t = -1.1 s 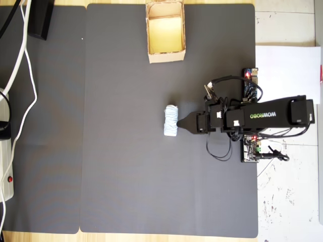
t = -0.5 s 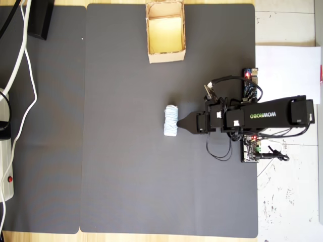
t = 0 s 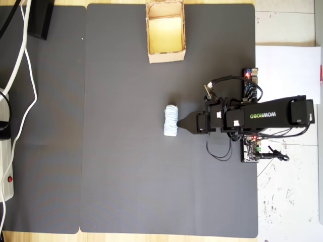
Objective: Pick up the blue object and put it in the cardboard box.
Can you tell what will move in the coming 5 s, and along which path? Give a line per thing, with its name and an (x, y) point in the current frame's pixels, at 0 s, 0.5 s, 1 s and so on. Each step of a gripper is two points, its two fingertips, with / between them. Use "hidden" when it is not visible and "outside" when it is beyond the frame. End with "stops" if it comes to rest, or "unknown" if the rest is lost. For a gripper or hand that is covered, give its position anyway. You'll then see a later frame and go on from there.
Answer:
black robot gripper: (177, 124)/(180, 124) (177, 124)/(180, 124) (177, 124)/(180, 124) (177, 124)/(180, 124) (177, 124)/(180, 124) (174, 120)/(178, 121) (171, 118)/(180, 119) (166, 119)/(180, 120) (163, 118)/(179, 119) (163, 118)/(177, 119) (163, 117)/(176, 118)

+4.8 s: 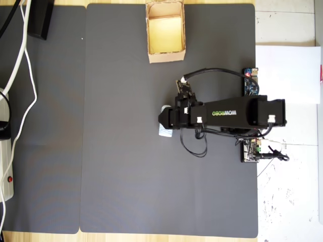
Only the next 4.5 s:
light blue yarn spool: (167, 121) (176, 118) (173, 90) (168, 54) (168, 28) (169, 31) stops
black robot gripper: (158, 118)/(173, 119) (169, 115)/(181, 116) (167, 83)/(178, 90) (163, 42)/(172, 55) (166, 11)/(172, 31) (164, 12)/(169, 36) (153, 67)/(162, 81) (165, 102)/(175, 109) (174, 117)/(187, 119) (176, 118)/(190, 120)

